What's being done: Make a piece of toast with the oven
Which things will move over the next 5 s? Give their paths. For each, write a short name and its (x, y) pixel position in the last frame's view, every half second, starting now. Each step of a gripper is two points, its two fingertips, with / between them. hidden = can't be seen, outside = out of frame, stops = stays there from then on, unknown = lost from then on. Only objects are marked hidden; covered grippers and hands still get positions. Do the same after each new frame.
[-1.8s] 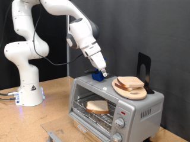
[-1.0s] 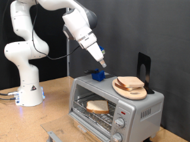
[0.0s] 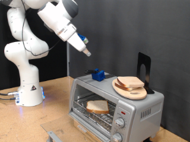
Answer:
gripper: (90, 55)/(88, 53) (83, 56)/(83, 53) (66, 60)/(69, 55) (62, 63)/(66, 56) (57, 69)/(63, 57) (41, 74)/(51, 60) (34, 78)/(44, 63) (30, 91)/(42, 76) (28, 103)/(43, 89) (30, 102)/(43, 86) (35, 118)/(49, 104)

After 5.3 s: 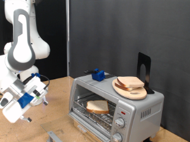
glass oven door with grey handle: (74, 133) (74, 133) (74, 133) (74, 133) (74, 132) (77, 124) (83, 114) (90, 108) (93, 106) stops
gripper: (32, 120)/(46, 106) (26, 123)/(41, 109) (36, 128)/(49, 115) (40, 132)/(54, 120) (48, 127)/(60, 113) (55, 114)/(64, 98) (66, 99)/(72, 82) (77, 86)/(82, 69) (80, 77)/(87, 62) (65, 77)/(74, 62) (59, 74)/(67, 59)

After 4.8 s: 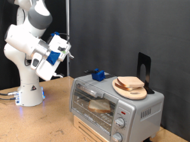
gripper: (64, 76)/(73, 61) (51, 79)/(59, 63) (52, 80)/(60, 64) (53, 88)/(63, 71) (58, 92)/(68, 74) (63, 105)/(75, 87) (61, 100)/(71, 81) (66, 100)/(74, 81) (75, 110)/(82, 89) (76, 116)/(83, 94) (78, 129)/(85, 106)

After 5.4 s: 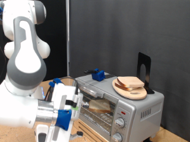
gripper: (82, 132)/(88, 108) outside/(95, 121) outside/(95, 128) outside/(102, 130) outside/(114, 132) outside/(118, 130) outside/(118, 129) outside/(118, 131) (116, 140)/(117, 137) stops

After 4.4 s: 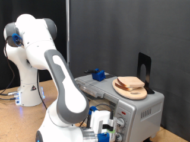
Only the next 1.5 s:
gripper: (116, 140)/(117, 137) (117, 140)/(117, 137) (116, 140)/(116, 137) (116, 141)/(116, 133)

